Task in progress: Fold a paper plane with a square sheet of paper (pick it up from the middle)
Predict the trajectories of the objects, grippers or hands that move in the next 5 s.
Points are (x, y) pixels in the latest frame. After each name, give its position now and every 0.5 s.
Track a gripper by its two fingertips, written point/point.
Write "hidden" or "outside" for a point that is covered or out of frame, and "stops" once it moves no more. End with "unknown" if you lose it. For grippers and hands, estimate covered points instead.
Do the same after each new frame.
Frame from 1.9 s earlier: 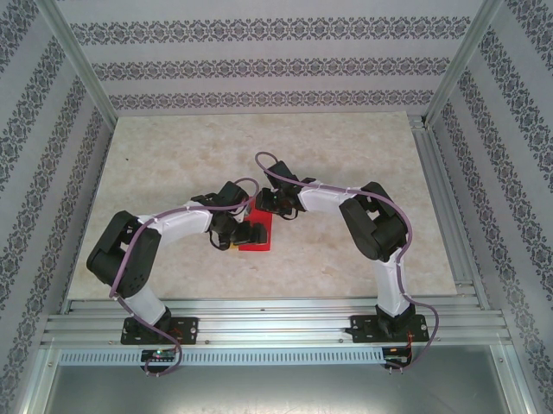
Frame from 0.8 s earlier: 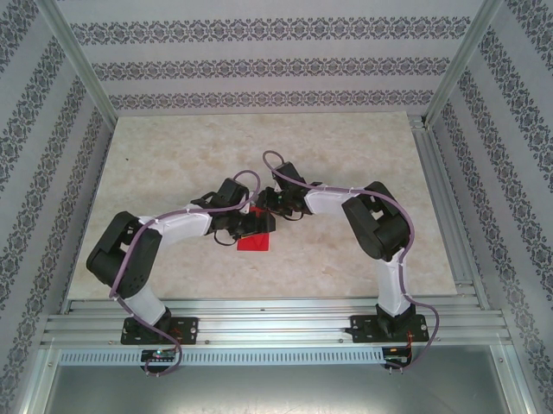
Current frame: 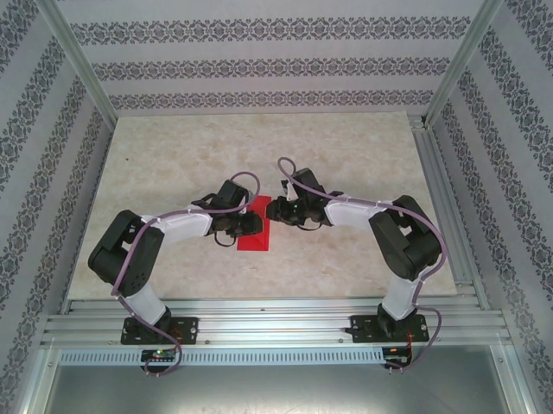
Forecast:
robot's right gripper: (266, 216)/(272, 218) (265, 227)/(270, 229) (262, 225)/(264, 225) (264, 224)/(264, 224) stops

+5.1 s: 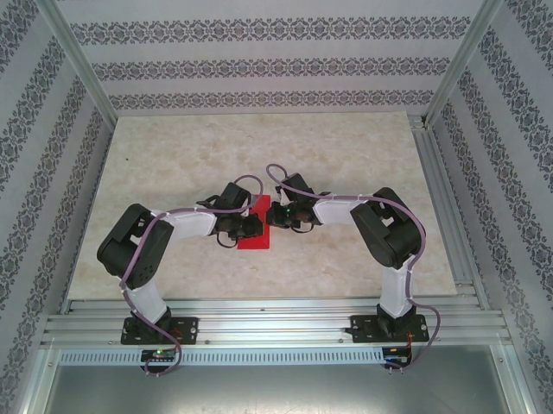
robot's left gripper: (258, 234)/(261, 233) (258, 234)/(260, 233) (257, 234)/(260, 233) (257, 234)/(259, 233) (257, 234)/(259, 233) (257, 234)/(259, 233) (257, 234)/(259, 233) (258, 234)/(259, 233) (257, 234)/(259, 233) (252, 229)/(254, 228) (238, 220)/(240, 219)
robot's right gripper: (267, 222)/(268, 222) (265, 220)/(269, 221) (275, 216)/(278, 216) (264, 242)/(265, 242) (267, 247)/(268, 247) (264, 239)/(266, 239) (265, 246)/(267, 247) stops

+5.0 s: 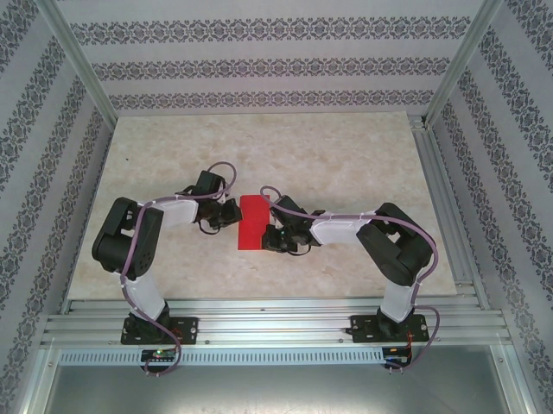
robot's left gripper: (238, 220)/(240, 219) (238, 209)/(241, 208) (252, 224)/(254, 224) (251, 228)/(253, 227) (251, 228)/(253, 227) (251, 227)/(253, 227) (251, 227)/(252, 227) (251, 227)/(253, 226) (250, 226)/(252, 226) (235, 217)/(238, 216) (224, 214)/(235, 210)
robot's right gripper: (264, 248)/(266, 249) (262, 246)/(266, 247) (262, 233)/(264, 234) (260, 238)/(262, 238) (256, 236)/(258, 236) (258, 241)/(260, 241) (266, 247)/(268, 248) (265, 243)/(267, 244) (263, 244)/(265, 245) (262, 244)/(265, 245) (251, 216)/(259, 217)

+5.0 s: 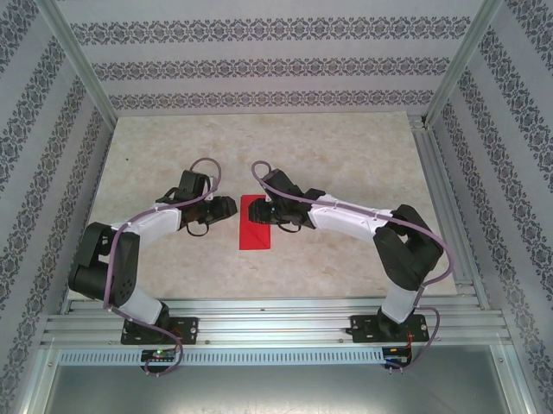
red folded paper: (255, 222) (255, 222) (255, 221) (255, 221) (252, 219) (232, 210) (205, 201) (234, 211) (243, 214) (246, 217) (246, 217)
robot's left gripper: (224, 215)/(235, 210) (237, 225)/(248, 220) (244, 231)/(255, 225) (250, 228)/(257, 223) (253, 223)/(254, 222) (229, 201)/(230, 201) (218, 205)/(218, 205) (241, 220)/(245, 222) (252, 218)/(268, 223) (223, 211)/(250, 210) (203, 224)/(228, 214)
robot's right gripper: (251, 216)/(260, 217) (259, 222)/(266, 223) (263, 223)/(268, 224) (263, 223)/(268, 224) (265, 216)/(271, 218) (292, 197)/(312, 204) (314, 198)/(340, 209) (329, 207)/(354, 221) (328, 209)/(352, 223) (279, 215)/(301, 225) (247, 227)/(260, 237)

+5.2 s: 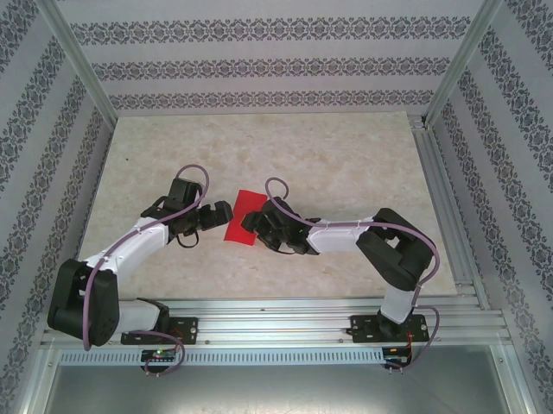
red folded paper: (246, 217) (246, 217) (245, 216) (251, 216) (257, 216) (259, 218) (260, 220) (262, 224) (262, 226) (261, 223) (260, 222)
robot's left gripper: (202, 225)/(228, 215) (203, 226)/(229, 216) (206, 226)/(231, 217) (234, 224)/(245, 220) (246, 220)/(253, 217) (248, 226)/(253, 224) (249, 224)/(255, 222) (250, 213)/(255, 212) (248, 218)/(253, 217) stops
robot's right gripper: (244, 225)/(256, 236) (242, 228)/(254, 239) (244, 235)/(247, 237) (267, 238)/(267, 238) (264, 235)/(267, 237) (268, 240)/(272, 243) (270, 238)/(270, 238) (277, 245)/(277, 245) (278, 242)/(279, 243) (264, 230)/(264, 230) (256, 230)/(256, 230)

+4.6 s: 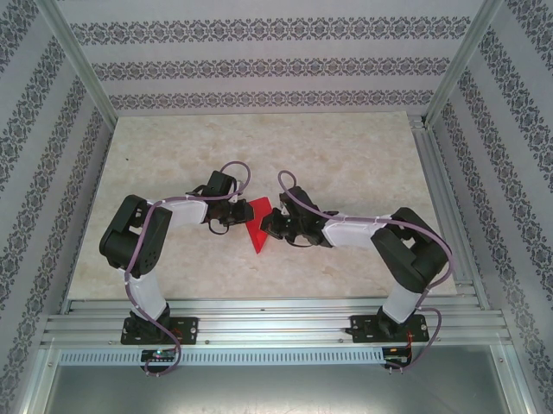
robot's left gripper: (249, 219)/(253, 217) (247, 216)/(252, 214) (246, 216)/(249, 215) (246, 216)/(249, 215) (246, 216)/(250, 215) (246, 216)/(250, 215) (246, 216)/(250, 215) (243, 213)/(248, 212) (249, 221)/(252, 220) (254, 227)/(256, 227) (253, 230)/(254, 230)

